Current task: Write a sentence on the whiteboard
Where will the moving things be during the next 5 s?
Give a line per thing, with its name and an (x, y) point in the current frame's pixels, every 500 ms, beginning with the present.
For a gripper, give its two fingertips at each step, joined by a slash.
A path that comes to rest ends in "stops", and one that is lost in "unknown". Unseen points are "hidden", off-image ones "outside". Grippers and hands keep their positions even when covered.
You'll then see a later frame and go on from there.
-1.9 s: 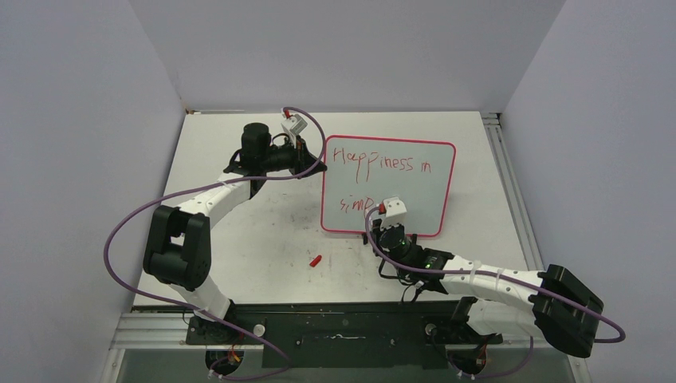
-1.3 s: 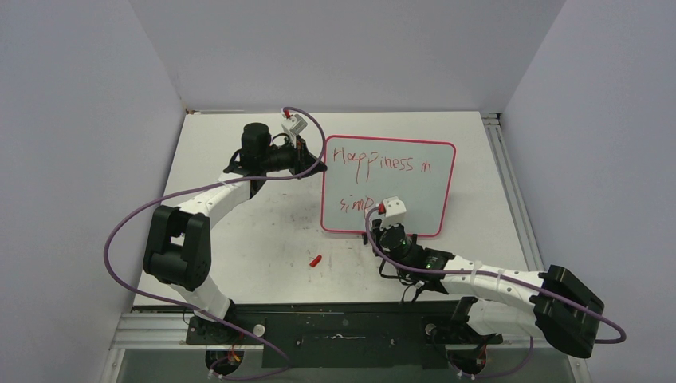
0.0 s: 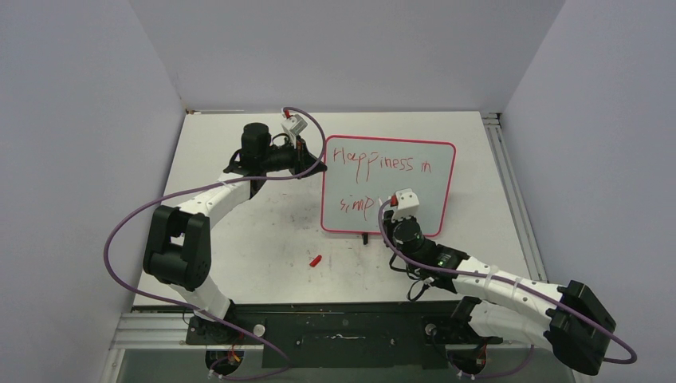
robot's right gripper: (385, 220)/(390, 219) (385, 219)/(390, 218) (383, 238)/(387, 237) (386, 230)/(391, 229) (388, 230)/(393, 229) (387, 236)/(392, 235) (388, 234)/(392, 233) (387, 225)/(391, 224) (387, 223)/(392, 222) (391, 218)/(396, 217) (395, 229)/(399, 228)

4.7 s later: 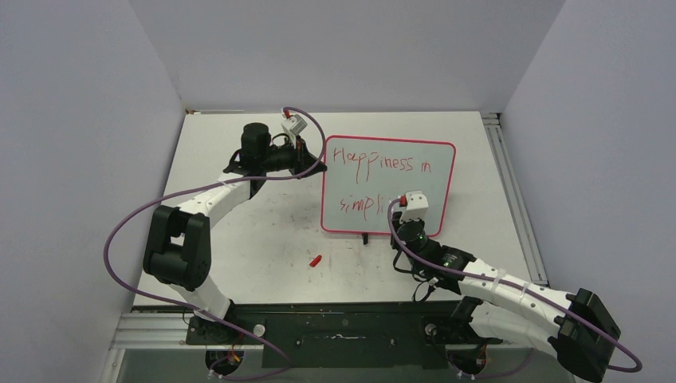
robot's right gripper: (393, 224)/(398, 223) (395, 230)/(399, 229) (393, 231)/(397, 230) (390, 234)/(395, 233) (392, 238)/(396, 237) (395, 238)/(399, 237) (401, 231)/(406, 230) (401, 229)/(405, 228) (399, 230)/(403, 230) (399, 240)/(404, 240) (398, 225)/(403, 224)

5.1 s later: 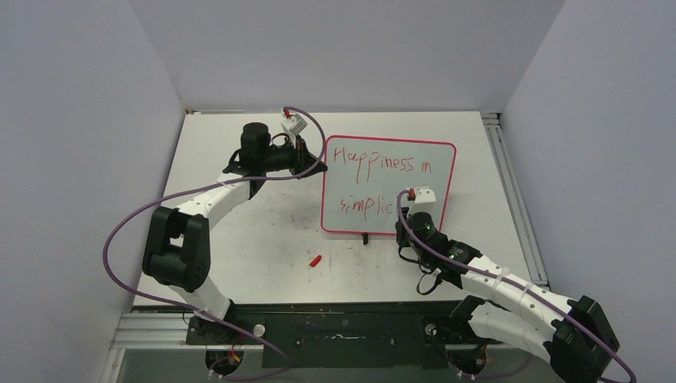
white marker with red tip: (399, 220) (400, 218) (402, 218) (404, 222) (404, 225) (408, 223) (404, 221) (404, 223) (404, 234) (406, 232) (409, 227)
robot's right gripper: (398, 224)/(403, 223) (399, 222)/(404, 222) (401, 218)/(405, 218) (402, 228)/(407, 228) (404, 230)/(409, 230) (407, 225)/(412, 225) (405, 224)/(410, 224) (403, 227)/(408, 227) (401, 239)/(406, 239) (405, 235)/(409, 235) (406, 230)/(410, 230)

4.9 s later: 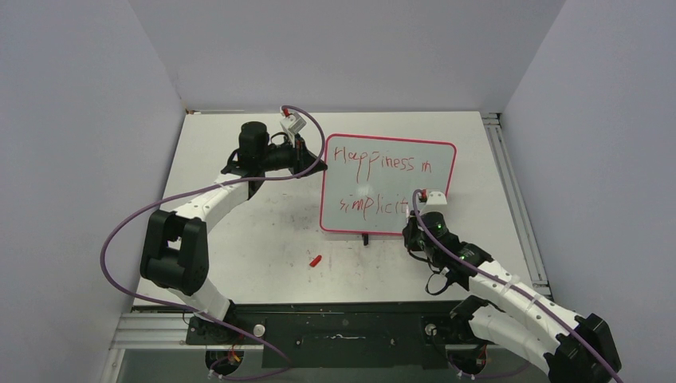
robot's right gripper: (405, 231)/(410, 230) (413, 224)/(417, 224) (408, 226)/(412, 226) (407, 236)/(411, 237) (413, 228)/(417, 228) (413, 228)/(418, 228) (406, 237)/(410, 237) (396, 251)/(400, 251) (411, 229)/(415, 230) (415, 234)/(419, 235) (414, 239)/(418, 240)

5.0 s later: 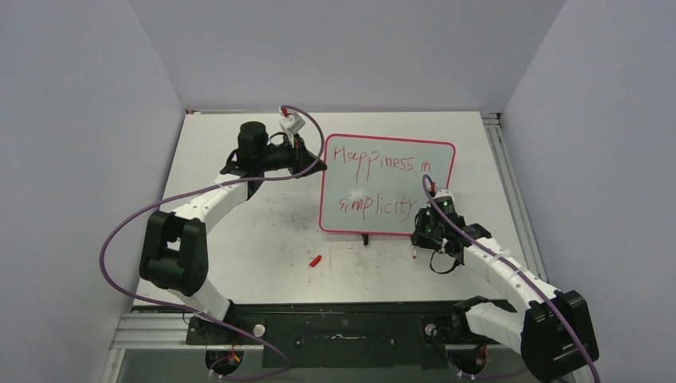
white marker with red tip: (417, 235) (423, 223) (433, 199) (433, 192) (430, 188) (422, 191) (415, 194) (393, 206) (369, 220) (356, 226) (353, 222)
robot's left gripper: (325, 164)/(326, 165) (325, 164)/(326, 165) (323, 170)/(325, 171) (323, 172)/(327, 176) (317, 173)/(328, 184) (299, 182)/(315, 192) (305, 234)/(325, 244) (308, 252)/(326, 258) (345, 218)/(359, 226) (350, 205)/(362, 212) (353, 208)/(362, 211)
robot's right gripper: (414, 239)/(418, 239) (422, 225)/(426, 226) (430, 199)/(435, 199) (426, 195)/(430, 195) (425, 189)/(430, 189) (421, 191)/(426, 190) (411, 192)/(415, 191) (403, 200)/(407, 198) (365, 223)/(367, 220) (351, 230)/(353, 228) (349, 229)/(352, 226)

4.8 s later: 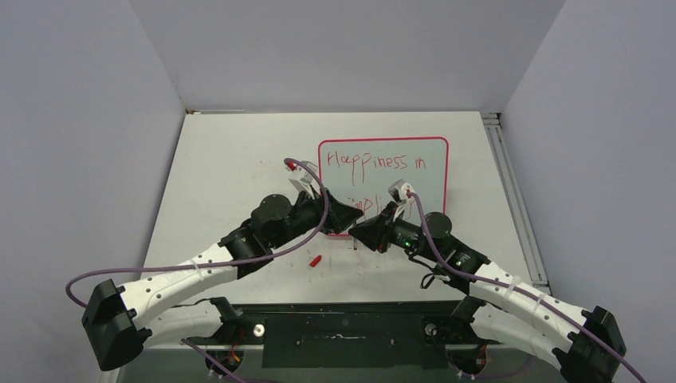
white marker with red tip: (354, 223) (352, 220) (345, 209) (344, 207) (342, 206) (341, 205) (368, 199) (393, 194) (394, 195) stops
robot's left gripper: (351, 207)/(362, 210) (356, 206)/(358, 207) (344, 190)/(345, 189) (342, 189)/(343, 188) (340, 189)/(341, 188) (339, 188)/(340, 187) (318, 211)/(332, 207) (308, 254)/(321, 259) stops
robot's right gripper: (349, 230)/(352, 227) (346, 229)/(355, 221) (353, 222)/(365, 214) (349, 214)/(356, 209) (344, 207)/(348, 204) (342, 209)/(343, 208) (367, 195)/(370, 194) (390, 199)/(394, 198) (392, 200)/(396, 198) stops

